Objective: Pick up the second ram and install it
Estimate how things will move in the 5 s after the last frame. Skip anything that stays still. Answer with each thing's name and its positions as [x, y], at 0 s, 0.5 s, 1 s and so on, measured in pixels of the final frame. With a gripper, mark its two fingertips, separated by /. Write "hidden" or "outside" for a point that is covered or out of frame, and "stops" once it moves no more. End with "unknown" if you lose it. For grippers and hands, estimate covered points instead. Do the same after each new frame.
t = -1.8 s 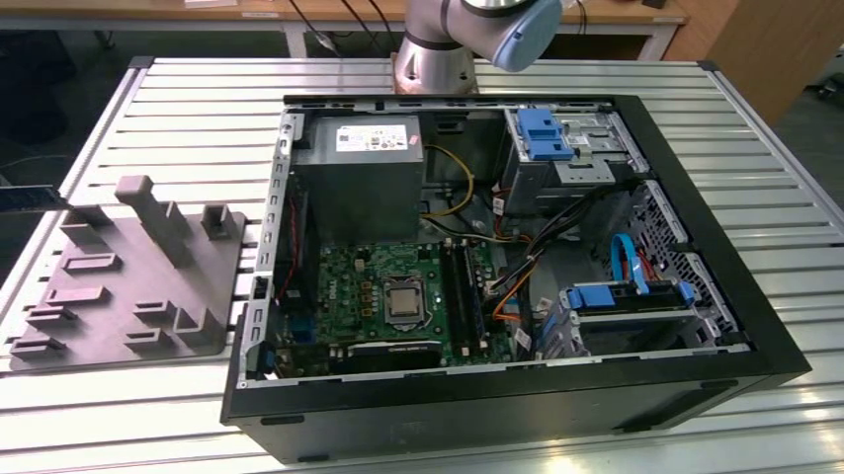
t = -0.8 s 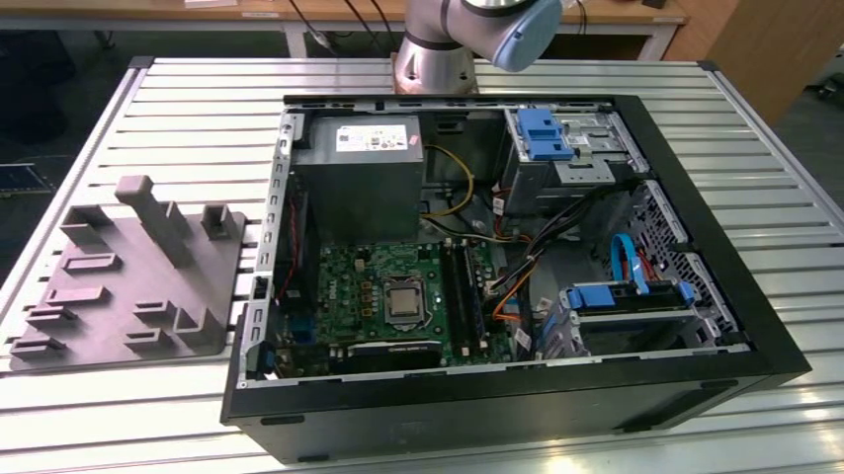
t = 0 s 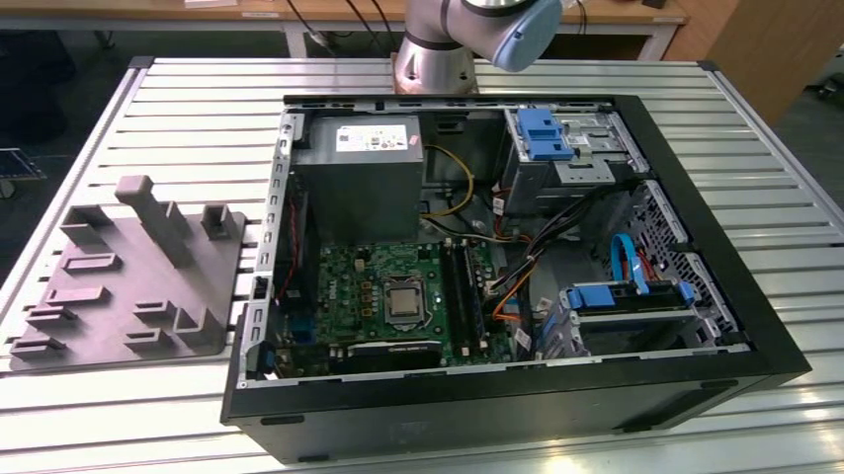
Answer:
dark blue RAM stick: [16, 163] [16, 162] [17, 162] [17, 161] [20, 161] [22, 161] [24, 161] [31, 161] [51, 160] [72, 160] [93, 159]
gripper: outside outside outside outside outside outside outside [14, 173]/[14, 175] [40, 172]/[40, 174] [69, 171]/[68, 173] [98, 170]/[97, 172]

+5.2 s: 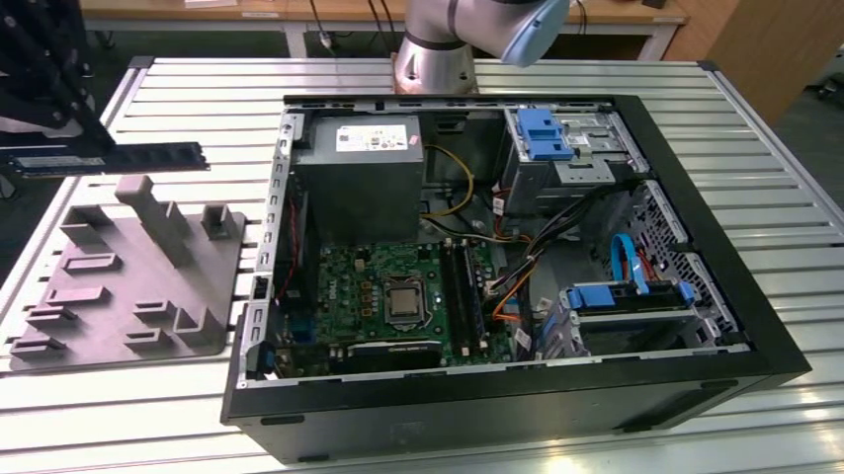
dark blue RAM stick: [102, 159] [132, 158] [163, 157] [192, 156] [220, 156] [247, 155] [274, 155] [301, 154] [322, 154] [343, 153] [360, 152]
gripper: [109, 170]/[108, 172] [138, 169]/[138, 170] [168, 168]/[168, 169] [197, 167]/[196, 168] [225, 166]/[224, 167] [253, 165]/[253, 166] [279, 164]/[278, 165] [304, 163]/[304, 164] [328, 162]/[328, 163] [348, 161]/[348, 163] [366, 161]/[366, 162]

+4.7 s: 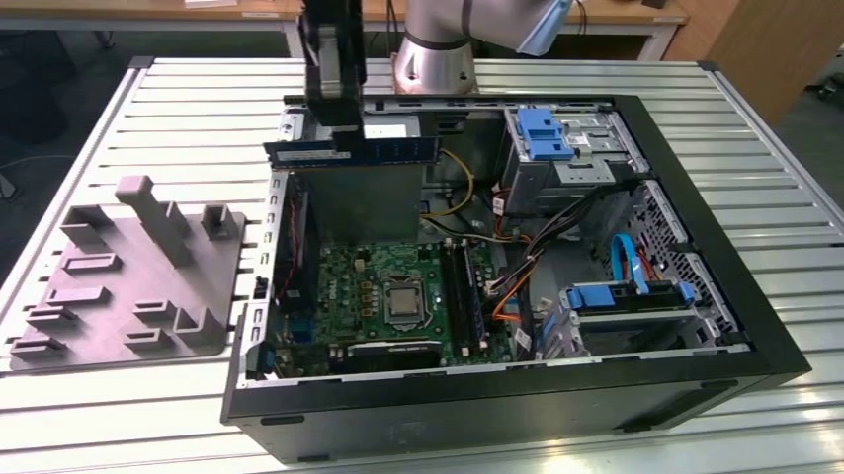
dark blue RAM stick: [351, 153] [366, 152] [381, 152] [386, 154] [389, 158] [399, 163] [409, 168] [419, 173] [429, 177] [436, 181] [440, 184]
gripper: [355, 161]/[355, 163] [376, 160]/[376, 162] [382, 160]/[382, 162] [384, 162]/[384, 164] [389, 167]/[389, 168] [400, 170]/[400, 171] [409, 175]/[409, 176] [419, 180]/[419, 181] [429, 184]/[429, 185] [437, 187]/[437, 188] [442, 191]/[442, 192]

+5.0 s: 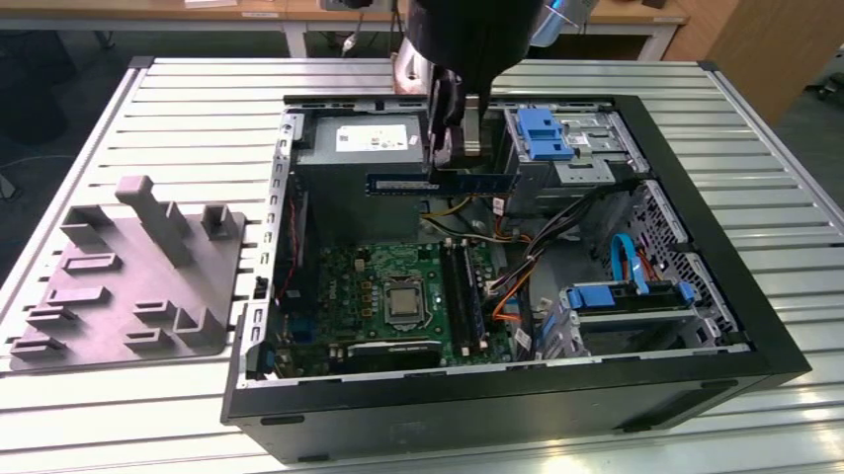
dark blue RAM stick: [440, 184] [440, 191] [438, 197] [435, 201] [432, 206] [429, 211] [426, 215] [423, 220] stops
gripper: [442, 191]/[442, 192] [441, 198]/[441, 199] [439, 203]/[439, 204] [438, 207]/[438, 208] [436, 212]/[436, 213] [430, 216]/[430, 218] [426, 221]/[427, 222] [425, 225]/[426, 227] stops

